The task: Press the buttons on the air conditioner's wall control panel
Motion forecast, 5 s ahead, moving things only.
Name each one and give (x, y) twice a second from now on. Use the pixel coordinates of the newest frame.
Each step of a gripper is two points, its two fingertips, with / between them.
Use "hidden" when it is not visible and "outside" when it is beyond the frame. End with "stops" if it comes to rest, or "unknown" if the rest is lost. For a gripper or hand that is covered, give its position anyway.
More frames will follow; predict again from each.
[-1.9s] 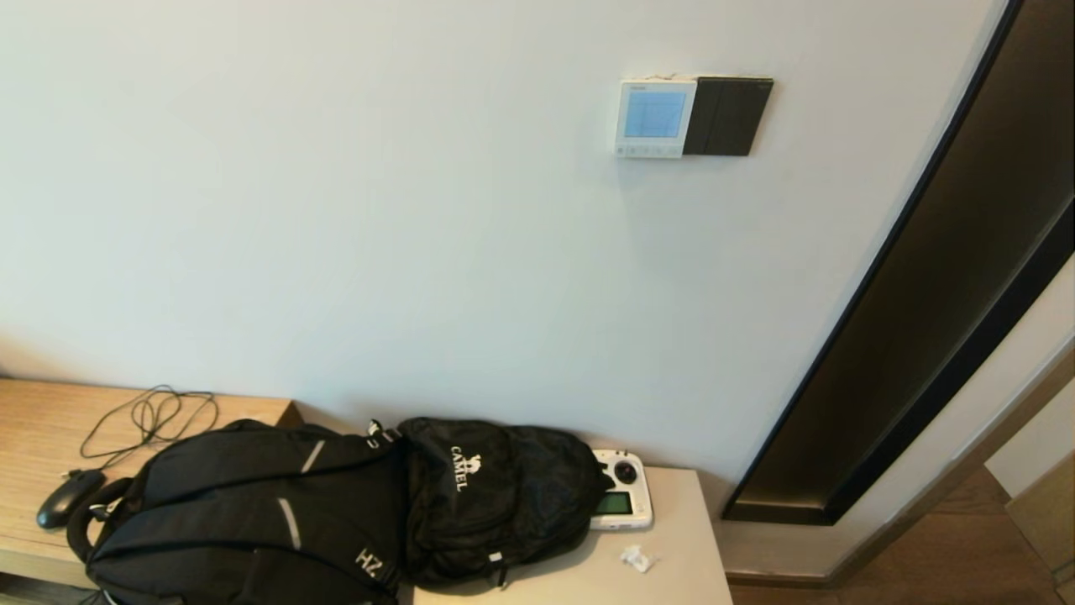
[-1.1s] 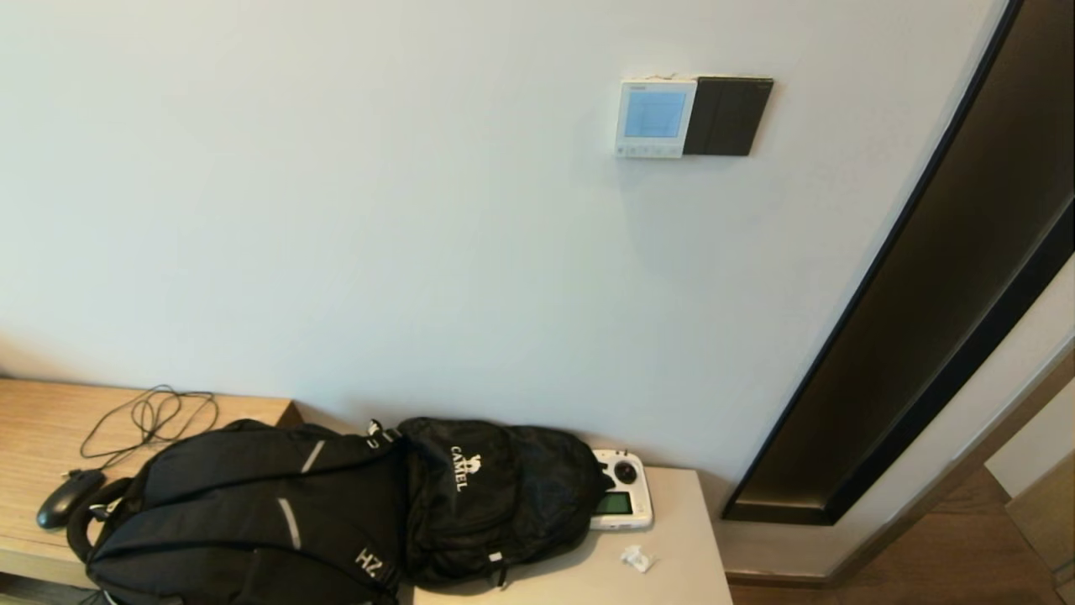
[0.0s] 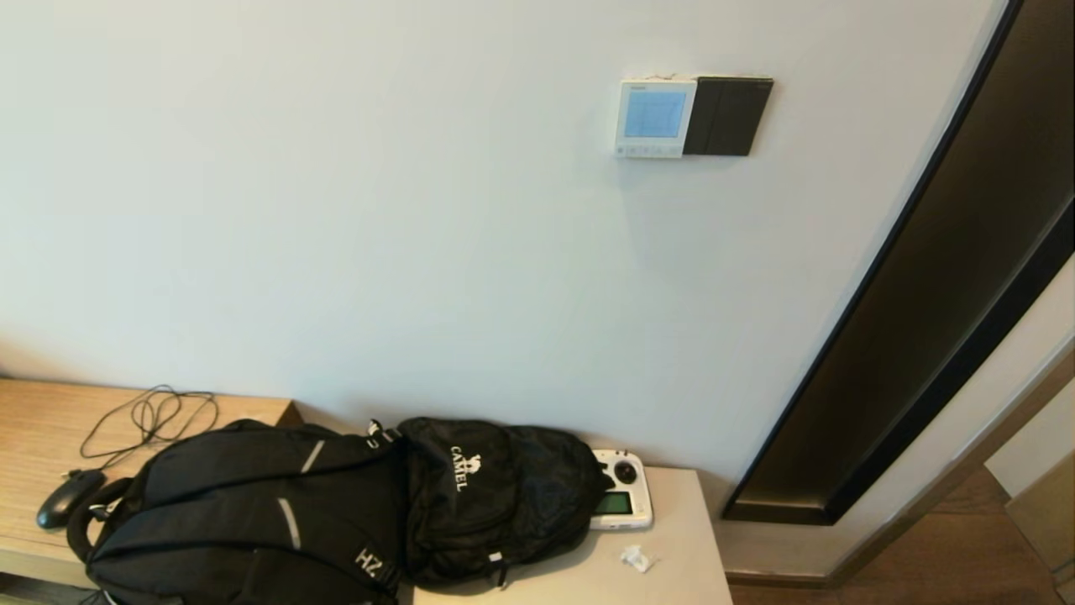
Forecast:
robot's right gripper: outside outside (864, 149)/(868, 149) (737, 139)/(740, 139) (727, 153)/(730, 153) (705, 154)/(708, 154) (686, 142)/(688, 142) (676, 139)/(679, 139) (677, 143)/(679, 143) (672, 148)/(674, 149) (665, 138)/(667, 139)

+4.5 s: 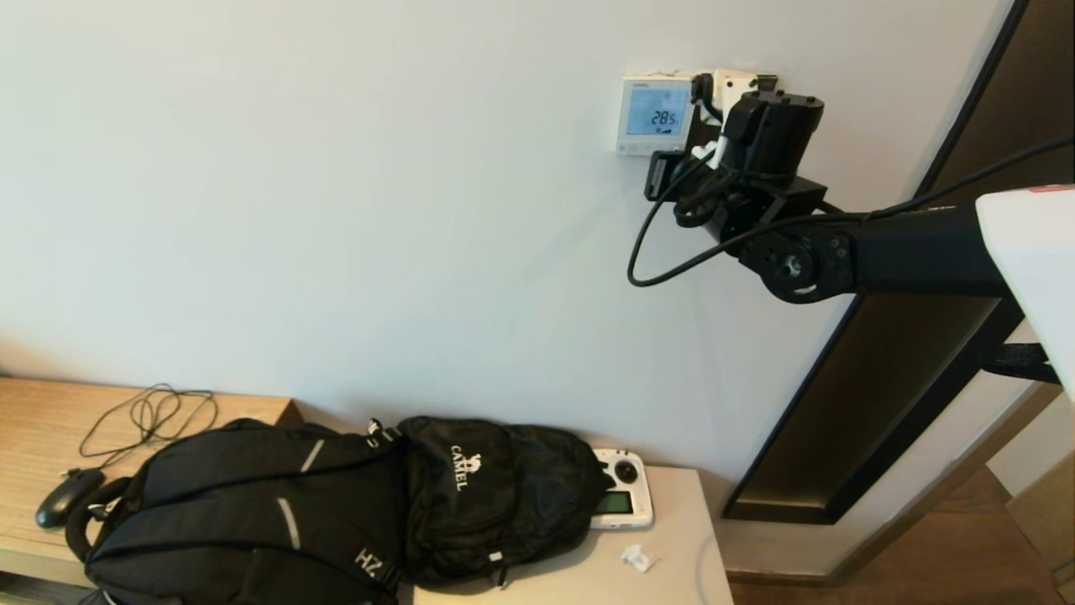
robot's right gripper: (671, 149)/(674, 149) (663, 137)/(666, 137) (632, 135)/(634, 136) (633, 137)/(635, 137) (639, 140)/(641, 140) stops

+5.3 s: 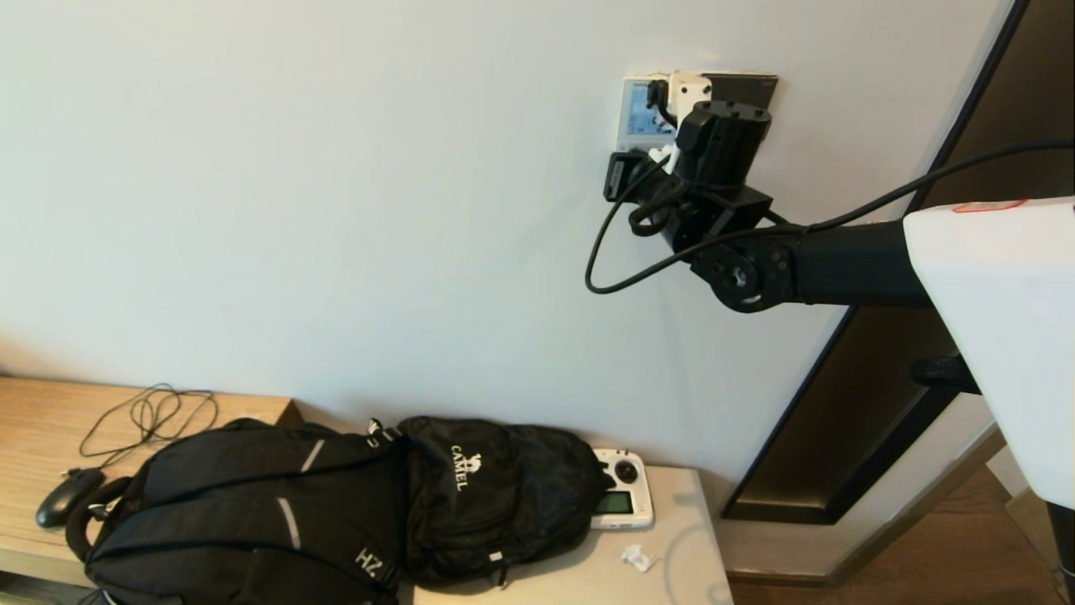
robot's right gripper: (635, 146)/(638, 146) (634, 148)/(636, 148) (632, 141)/(635, 141) (631, 144)/(634, 145) (634, 146)/(636, 146) (636, 147)/(639, 147) (649, 133)/(652, 133) (735, 114)/(738, 114) (882, 242)/(886, 241) (1007, 481)/(1011, 479) outside

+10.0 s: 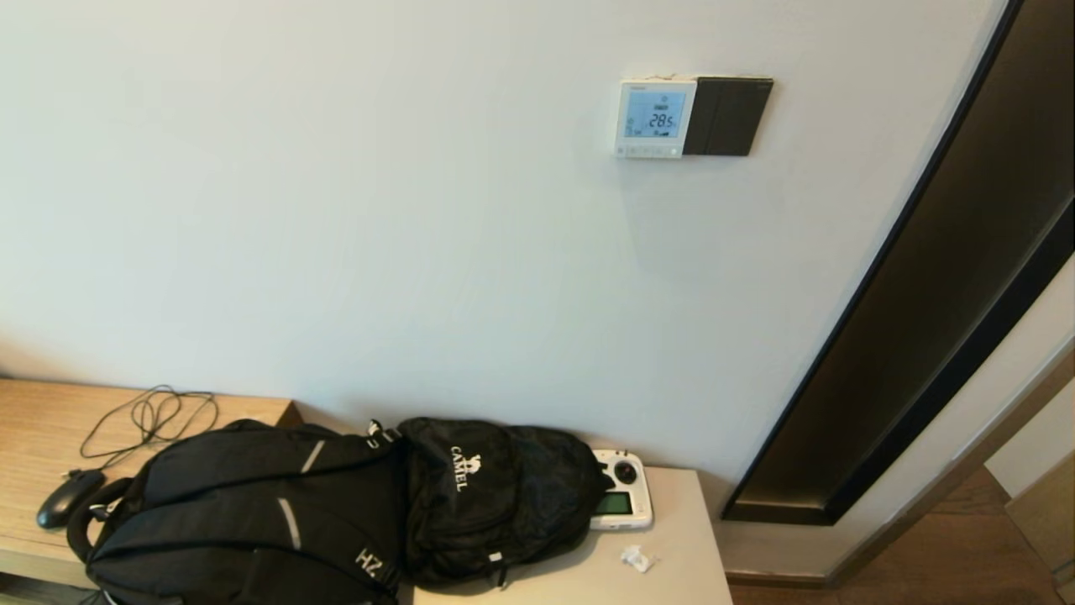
robot's right gripper: outside outside outside (1072, 149)/outside (864, 77)/(868, 78) (731, 92)/(735, 93) (683, 106)/(686, 107) (674, 130)/(677, 130) (674, 142)/(677, 142) (676, 148)/(679, 148) (677, 151)/(679, 151)

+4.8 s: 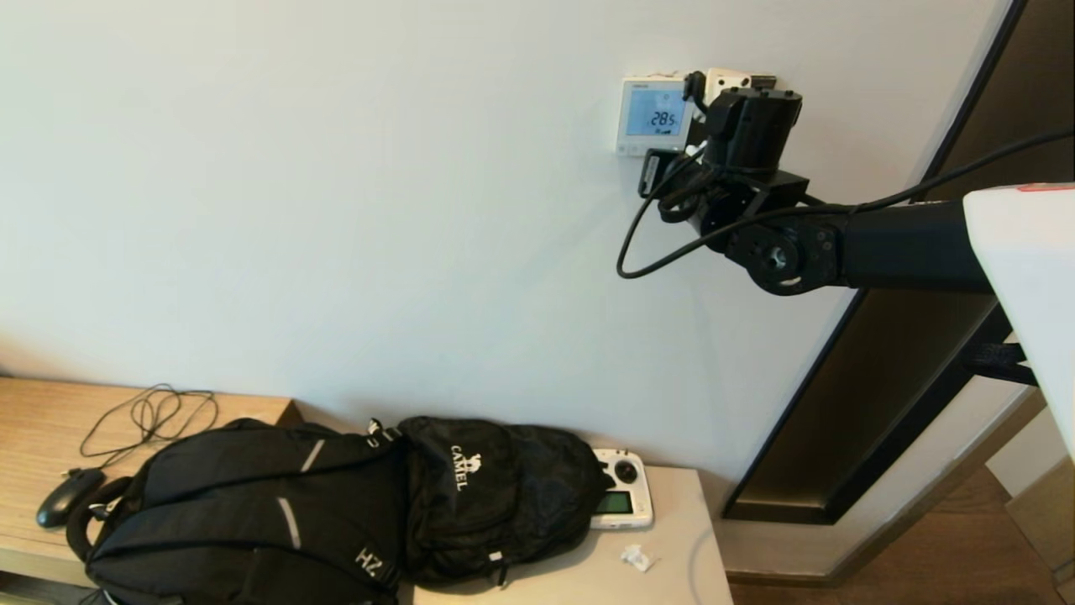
robot's right gripper: (676, 151)/(678, 151) (676, 150)/(679, 150) (679, 144)/(682, 144) (677, 145)/(679, 145) (677, 143)/(680, 143) (680, 138)/(683, 138) (675, 145)/(678, 145) (674, 150)/(676, 150) (688, 133)/(691, 133) (774, 124)/(777, 124) (958, 281)/(962, 280)

